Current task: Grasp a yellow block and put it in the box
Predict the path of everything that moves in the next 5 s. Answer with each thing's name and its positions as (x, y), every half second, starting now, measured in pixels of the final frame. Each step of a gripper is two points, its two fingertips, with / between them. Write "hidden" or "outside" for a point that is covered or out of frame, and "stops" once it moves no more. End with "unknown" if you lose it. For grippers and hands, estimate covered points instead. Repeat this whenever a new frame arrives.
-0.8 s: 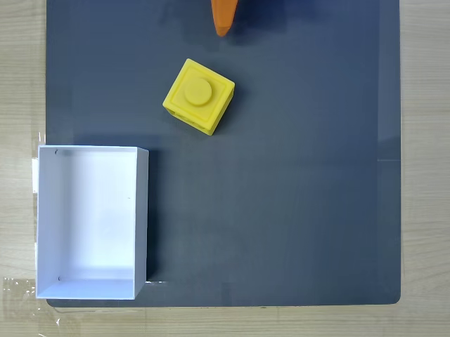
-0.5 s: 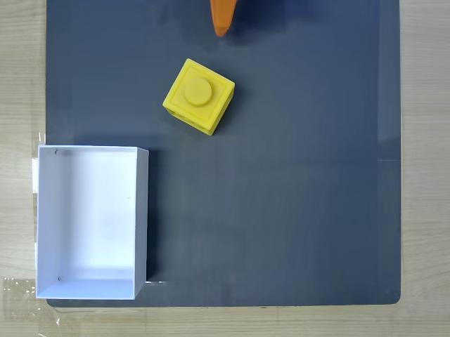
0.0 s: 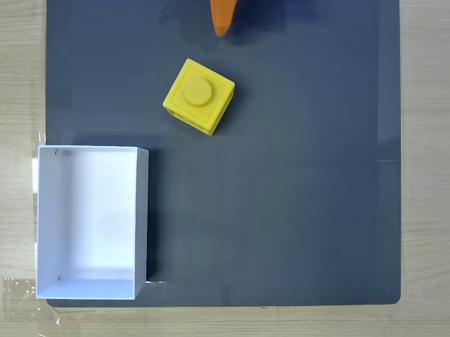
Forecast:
yellow block: (199, 97) (199, 97) (199, 97) (199, 97) (199, 97) (199, 97) (199, 97) (212, 139) (229, 192) (190, 226) (68, 230)
gripper: (227, 35)/(227, 35) (226, 32)/(226, 32) (194, 40)/(194, 41) (159, 53)/(169, 64) (164, 59)/(224, 112) (184, 64)/(243, 106) (182, 93)/(230, 127) (184, 97)/(207, 113) (219, 136)/(245, 153) (150, 237)/(157, 270) (44, 215)/(29, 243)

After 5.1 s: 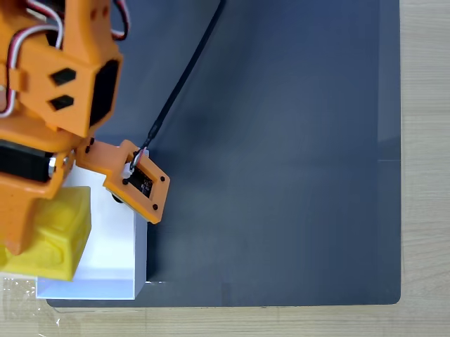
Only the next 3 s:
yellow block: (44, 231) (59, 234) (75, 236) (88, 239) stops
gripper: (48, 209)/(34, 237) (88, 202)/(79, 227) (90, 200)/(78, 256) (72, 205)/(52, 247) (222, 13)/(222, 14) (229, 34)/(229, 35) (230, 35)/(230, 35)

